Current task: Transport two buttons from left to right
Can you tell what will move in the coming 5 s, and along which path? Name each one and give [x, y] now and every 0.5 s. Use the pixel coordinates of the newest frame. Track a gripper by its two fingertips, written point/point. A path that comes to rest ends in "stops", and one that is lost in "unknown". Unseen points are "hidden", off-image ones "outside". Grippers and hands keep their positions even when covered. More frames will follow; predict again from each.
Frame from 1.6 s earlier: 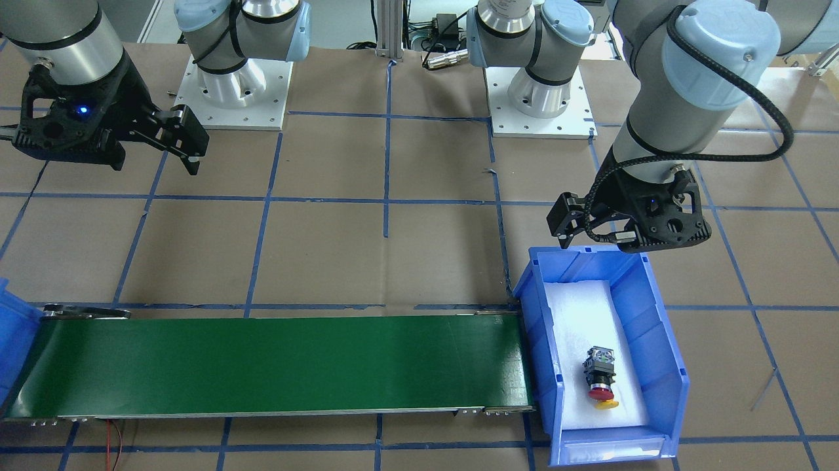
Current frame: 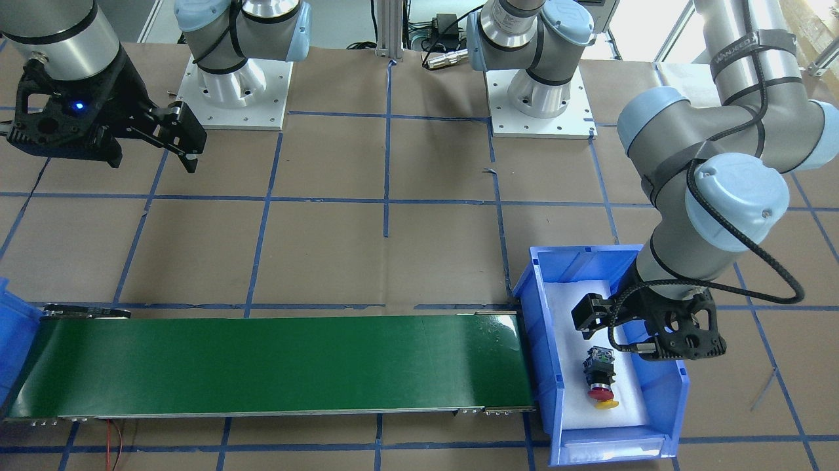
red push button: [599, 374] [599, 374] [599, 374] [599, 374] [599, 374] [599, 374] [599, 374] [599, 374] [603, 374] [615, 373] [614, 343]
robot's left gripper: [644, 329]/[586, 332] [640, 345]/[582, 345] [633, 348]/[576, 346] [630, 349]/[575, 348] [632, 351]/[577, 348] [624, 355]/[571, 351] [623, 355]/[570, 352] [619, 361]/[567, 358] [615, 361]/[573, 359] [621, 361]/[598, 361] [629, 336]/[604, 336]
robot's right gripper: [191, 168]/[121, 163] [194, 159]/[124, 154] [196, 156]/[127, 152] [199, 146]/[130, 142] [203, 140]/[136, 136] stops

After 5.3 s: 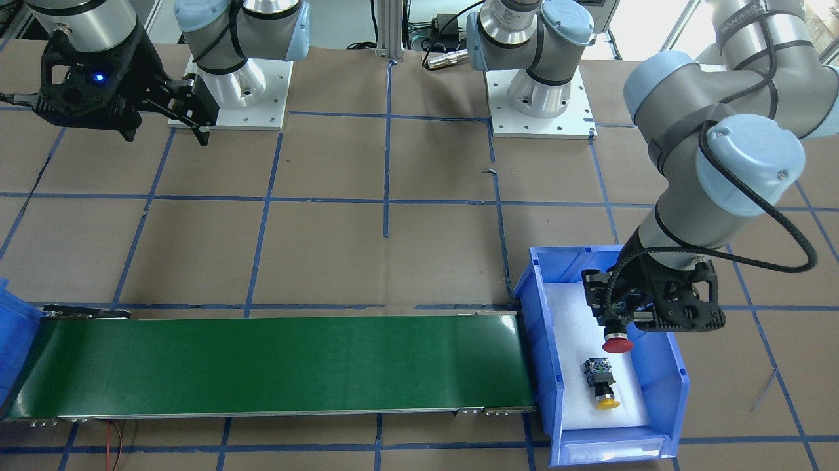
red push button: [613, 324] [560, 342] [518, 355] [484, 365] [464, 369] [455, 368] [446, 368] [439, 368] [430, 369] [422, 369] [414, 369]
robot's left gripper: [621, 313]/[595, 313] [572, 322]/[546, 322] [522, 347]/[496, 346] [520, 348]/[483, 345] [568, 341]/[509, 340] [634, 318]/[575, 323] [642, 327]/[586, 333] [637, 350]/[584, 355] [644, 365]/[590, 370] [639, 378]/[587, 383] [631, 381]/[583, 385]

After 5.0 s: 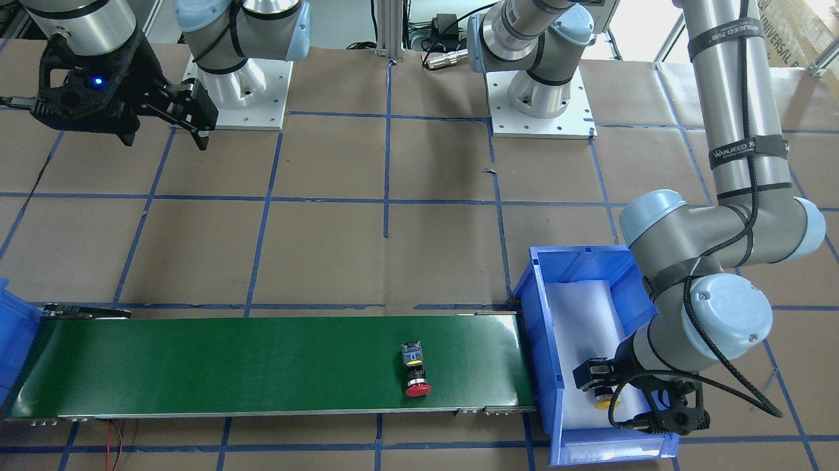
red push button: [414, 369] [406, 369] [398, 369] [390, 369] [381, 370] [372, 370] [363, 370] [355, 370] [346, 370] [337, 371] [328, 371]
yellow push button: [602, 383] [602, 383] [602, 383] [602, 383] [608, 367] [609, 351] [578, 348] [548, 344] [525, 344] [520, 351] [515, 358]
robot's left gripper: [632, 381]/[583, 385] [622, 380]/[576, 384] [620, 379]/[574, 383] [616, 378]/[573, 382] [611, 376]/[589, 378] [628, 340]/[603, 342] [595, 312]/[569, 315] [552, 316]/[527, 319] [535, 340]/[510, 342] [527, 347]/[502, 349] [540, 344]/[491, 349]
robot's right gripper: [202, 146]/[135, 142] [203, 150]/[135, 146] [209, 150]/[141, 147] [209, 150]/[140, 147] [209, 150]/[140, 146] [210, 151]/[141, 148] [229, 197]/[161, 194] [287, 253]/[222, 256] [323, 294]/[260, 301] [342, 325]/[281, 333] [347, 340]/[289, 349]

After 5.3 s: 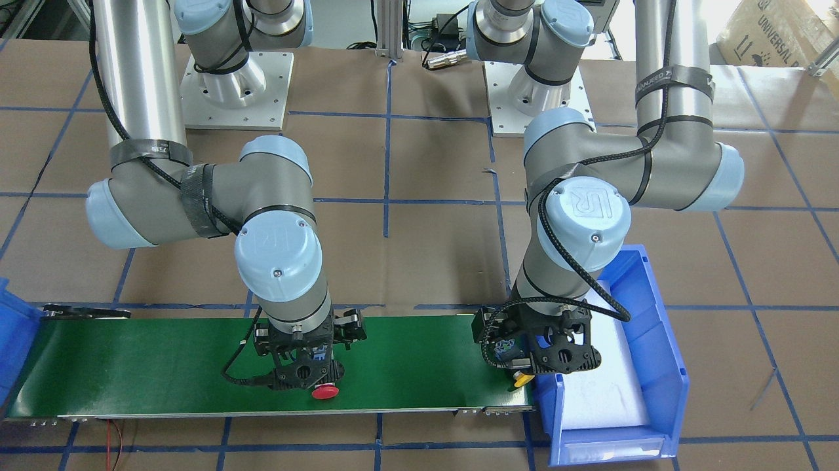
red push button: [324, 372] [316, 372] [259, 374] [195, 377] [83, 362] [3, 347] hidden hidden hidden hidden hidden
yellow push button: [513, 362] [505, 362] [496, 362] [487, 362] [479, 362] [471, 362] [462, 362] [454, 362] [445, 362] [437, 362] [428, 363]
robot's left gripper: [548, 340]/[491, 345] [587, 304]/[526, 312] [612, 242]/[547, 252] [637, 199]/[572, 211] [649, 193]/[584, 206] [637, 194]/[573, 204] [630, 198]/[566, 206] stops
robot's right gripper: [347, 343]/[290, 352] [340, 347]/[289, 355] [324, 353]/[300, 357] [255, 363]/[233, 366] [102, 341]/[76, 345] outside outside outside outside outside outside

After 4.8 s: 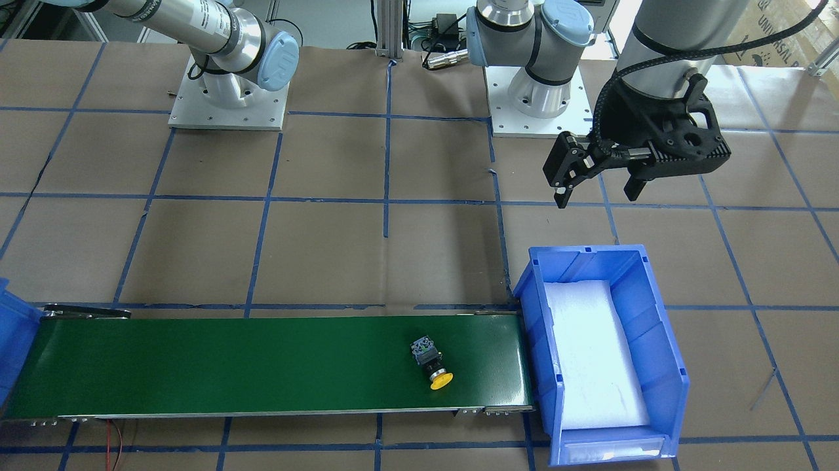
yellow push button: [431, 362] [422, 363] [413, 364] [404, 364] [396, 364] [387, 364] [378, 364] [370, 364] [362, 364] [352, 364] [343, 365]
robot's left gripper: [625, 197]/[561, 204] [624, 197]/[560, 203] [609, 195]/[547, 199] [606, 196]/[544, 200] [600, 194]/[539, 197] [602, 193]/[540, 196] [601, 186]/[539, 188] [595, 188]/[534, 190] [584, 185]/[524, 184] stops
robot's right gripper: outside outside outside outside outside [44, 348]/outside [182, 343]/[112, 354] [267, 331]/[202, 341] [329, 329]/[269, 339] [368, 334]/[311, 348] [363, 346]/[307, 361]

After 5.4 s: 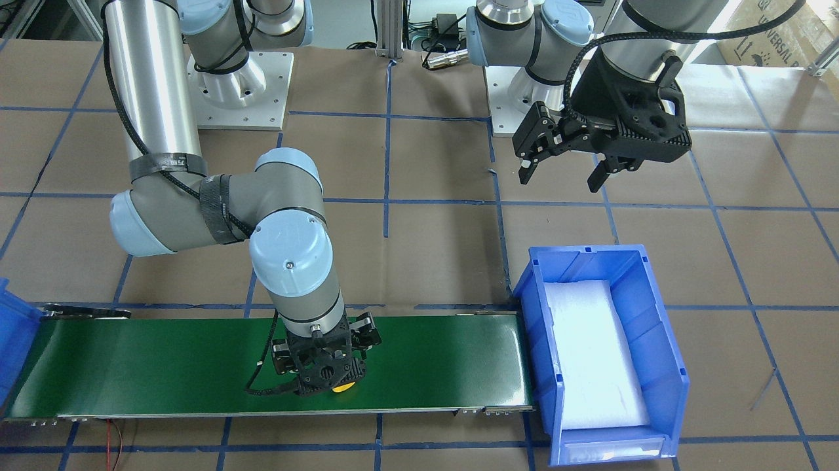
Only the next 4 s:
yellow push button: [336, 365] [326, 365] [317, 365] [288, 366] [155, 370] hidden hidden hidden hidden
robot's left gripper: [586, 188]/[524, 181] [597, 188]/[532, 180] [612, 187]/[546, 184] [615, 187]/[550, 185] [615, 189]/[550, 186] [614, 190]/[549, 187] stops
robot's right gripper: [362, 353]/[308, 370] [352, 360]/[305, 376] [333, 366]/[313, 373] [312, 373]/[292, 379] [176, 376]/[152, 380] [22, 352]/outside outside outside outside

